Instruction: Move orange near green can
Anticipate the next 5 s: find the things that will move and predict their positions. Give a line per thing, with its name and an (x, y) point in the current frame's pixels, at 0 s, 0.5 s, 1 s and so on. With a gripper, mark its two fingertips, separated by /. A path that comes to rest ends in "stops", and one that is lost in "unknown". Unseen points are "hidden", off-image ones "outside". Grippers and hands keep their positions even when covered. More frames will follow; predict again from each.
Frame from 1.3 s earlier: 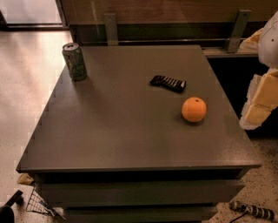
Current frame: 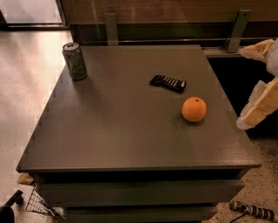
robot gripper: (240, 125)/(241, 51) (232, 128)/(235, 62) (225, 132)/(229, 71) (219, 134)/(224, 77) (215, 132)/(220, 79) (209, 129)/(212, 80) (202, 128)/(204, 82) (194, 128)/(197, 91) (188, 124)/(192, 101) stops

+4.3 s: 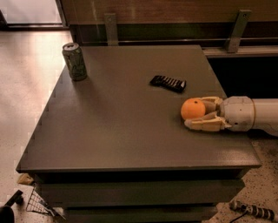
orange: (193, 111) (192, 111) (184, 101) (172, 85) (151, 70) (129, 68) (114, 70) (104, 73) (96, 74) stops
robot gripper: (187, 123)/(192, 101) (186, 124)/(191, 101) (178, 113)/(183, 91) (166, 97)/(171, 76) (146, 81)/(151, 63) (123, 78)/(129, 62) (109, 79)/(114, 64) (99, 83)/(104, 68) (91, 84)/(96, 68) stops

